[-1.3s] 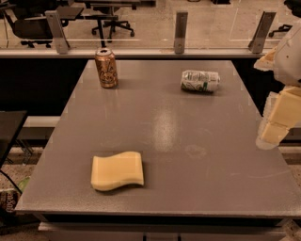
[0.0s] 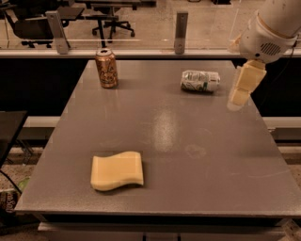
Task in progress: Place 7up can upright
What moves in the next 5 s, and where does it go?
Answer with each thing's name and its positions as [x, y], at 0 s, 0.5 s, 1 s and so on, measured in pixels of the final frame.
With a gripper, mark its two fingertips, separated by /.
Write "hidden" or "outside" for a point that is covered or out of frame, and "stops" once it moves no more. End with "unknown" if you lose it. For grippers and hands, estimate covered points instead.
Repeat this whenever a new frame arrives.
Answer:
silver and green 7up can: [200, 81] [200, 81] [200, 81] [200, 81] [200, 81] [201, 82] [202, 84] [200, 80] [200, 76] [195, 74] [192, 74]
robot gripper: [233, 108]/[232, 94] [220, 99]/[219, 84] [211, 97]/[209, 80] [203, 98]/[202, 80] [197, 101]/[196, 81] [193, 100]/[192, 81] [190, 96]/[190, 82] [188, 90]/[188, 77] [185, 82]/[185, 71] [180, 78]/[182, 66] [178, 76]/[180, 64]

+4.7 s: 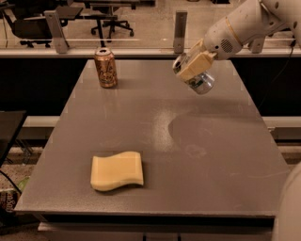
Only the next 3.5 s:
silver and green 7up can: [193, 74] [191, 74] [188, 76] [186, 79] [184, 81] [182, 83] [181, 84] [180, 85]
robot gripper: [178, 77]/[181, 65] [177, 76]/[179, 65] [175, 76]/[178, 65] [175, 78]/[177, 67] [174, 79]/[176, 69] [173, 81]/[175, 70] [172, 84]/[174, 70] [171, 85]/[174, 68]

